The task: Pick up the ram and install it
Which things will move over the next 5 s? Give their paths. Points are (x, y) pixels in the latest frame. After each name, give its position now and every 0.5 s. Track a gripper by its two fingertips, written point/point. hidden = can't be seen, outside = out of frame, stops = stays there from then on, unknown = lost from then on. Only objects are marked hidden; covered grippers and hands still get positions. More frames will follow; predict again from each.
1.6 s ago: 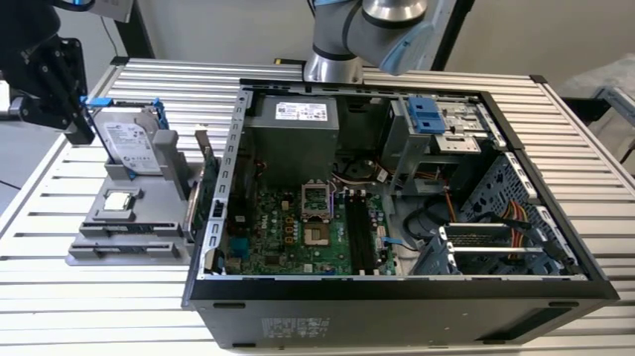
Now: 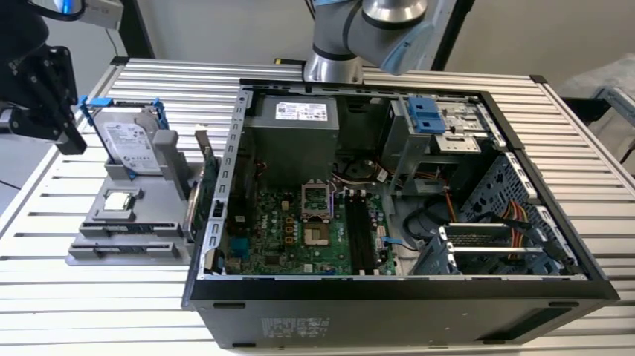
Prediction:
gripper: (76, 149)/(76, 149) (73, 154)/(73, 154) (71, 157)/(71, 157) (71, 158)/(71, 158) (71, 159)/(71, 159) (71, 159)/(71, 159) (78, 123)/(50, 182) (78, 123)/(51, 182) (79, 124)/(51, 183) stops

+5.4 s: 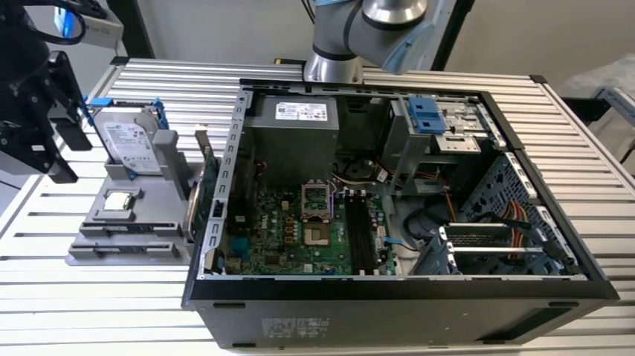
gripper: (82, 130)/(56, 188) (83, 131)/(57, 189) (85, 132)/(58, 190) (86, 134)/(59, 192) (87, 134)/(60, 192) (88, 136)/(61, 194) (89, 138)/(63, 196) (91, 141)/(64, 198) (92, 143)/(65, 200) stops

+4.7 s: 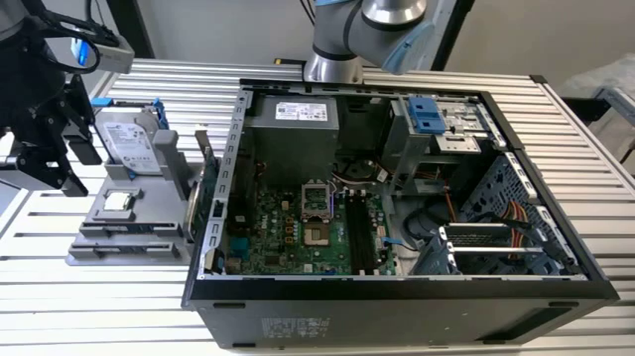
gripper: (93, 145)/(67, 202) (94, 146)/(68, 203) (95, 147)/(69, 204) (96, 149)/(70, 206) (96, 150)/(71, 207) (97, 152)/(73, 208) (99, 154)/(74, 210) (99, 155)/(75, 211) (101, 157)/(77, 213) (102, 160)/(79, 216) (103, 162)/(81, 218)

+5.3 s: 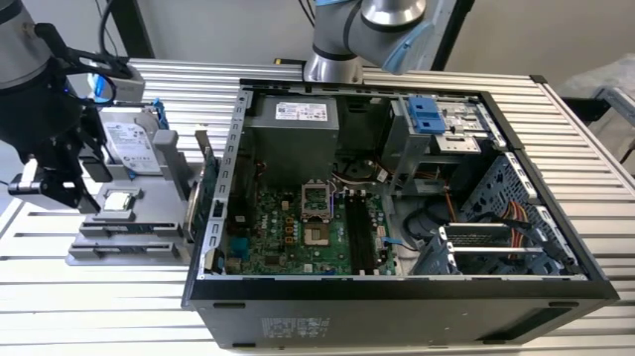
gripper: (104, 163)/(82, 219) (105, 165)/(83, 221) (106, 167)/(84, 222) (108, 170)/(86, 225) (109, 172)/(88, 227) (110, 174)/(89, 229) (111, 176)/(90, 231) (112, 178)/(92, 232) (113, 179)/(93, 234) stops

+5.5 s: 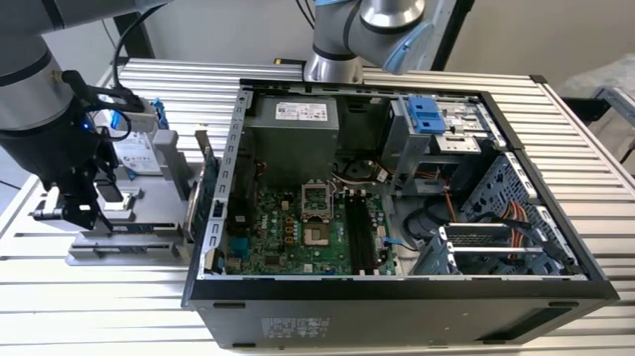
gripper: (115, 185)/(95, 239) (116, 186)/(96, 240) (117, 188)/(97, 242) (118, 189)/(99, 243) (119, 191)/(100, 245) (120, 194)/(101, 247) (120, 197)/(102, 251) (120, 201)/(102, 255) (122, 204)/(103, 258) stops

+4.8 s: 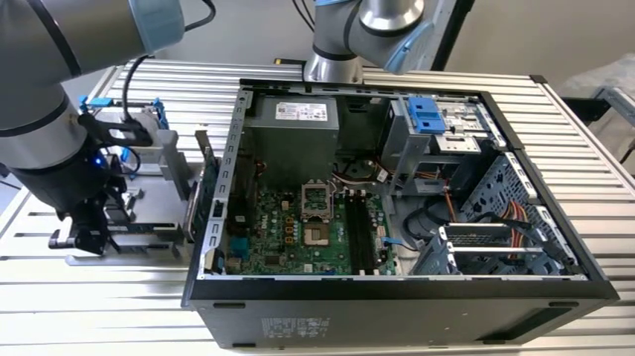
gripper: (123, 207)/(104, 261) (125, 210)/(106, 264) (126, 211)/(106, 265) (127, 213)/(107, 266) (128, 214)/(108, 268) (129, 215)/(109, 269) (130, 217)/(111, 271) stops

